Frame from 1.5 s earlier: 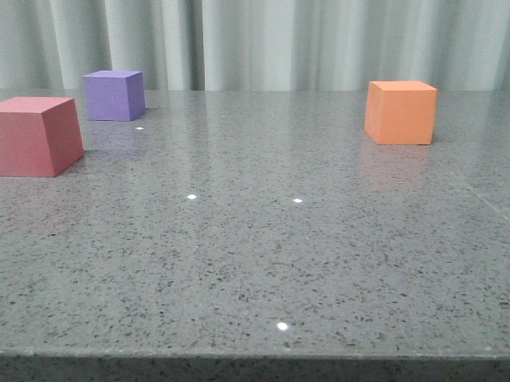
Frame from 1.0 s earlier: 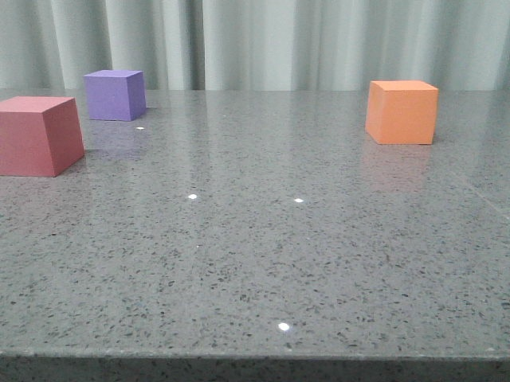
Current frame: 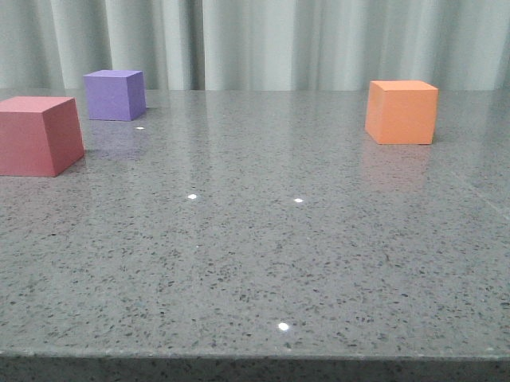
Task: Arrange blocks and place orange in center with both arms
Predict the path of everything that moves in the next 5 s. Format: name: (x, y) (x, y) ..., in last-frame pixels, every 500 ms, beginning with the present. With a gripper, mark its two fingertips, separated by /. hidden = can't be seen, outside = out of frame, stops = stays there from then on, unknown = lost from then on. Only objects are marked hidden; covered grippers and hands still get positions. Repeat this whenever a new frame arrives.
orange block: (402, 111) (402, 111) (402, 111) (402, 111) (402, 111) (402, 111) (346, 73) (260, 78) (224, 101) (217, 109) (217, 110)
robot's right gripper: outside outside outside (427, 35)/(489, 40) (384, 62)/(438, 65) (382, 102)/(424, 104) (341, 66)/(383, 70) (233, 63)/(274, 71) (203, 91)/(244, 97) (195, 94)/(248, 103) outside/(265, 5)

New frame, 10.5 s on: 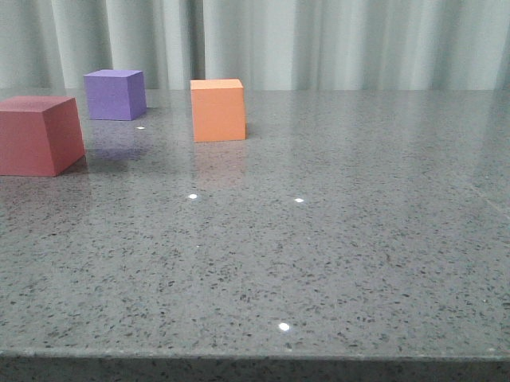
orange block: (217, 110) (217, 110) (217, 110) (217, 110) (215, 110) (186, 91) (118, 46) (59, 25) (65, 66) (78, 97) (83, 109)
robot's left gripper: outside (166, 19)/(221, 2) (178, 54)/(229, 44) (181, 61)/(232, 52) (188, 87)/(236, 80) (196, 84)/(227, 80) outside outside (58, 65)/(87, 60) (65, 86)/(93, 81) (57, 87)/(101, 80)

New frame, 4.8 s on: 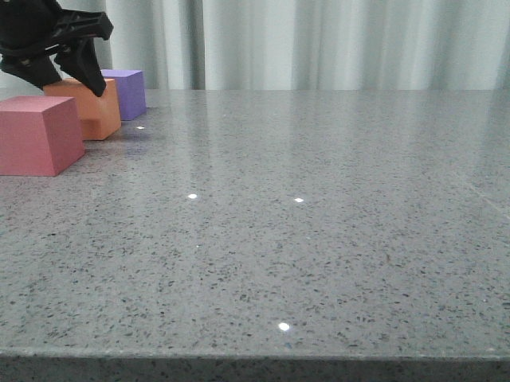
robot's left gripper: (65, 86)/(93, 81) (43, 48)/(96, 39) outside outside outside outside outside outside outside outside outside

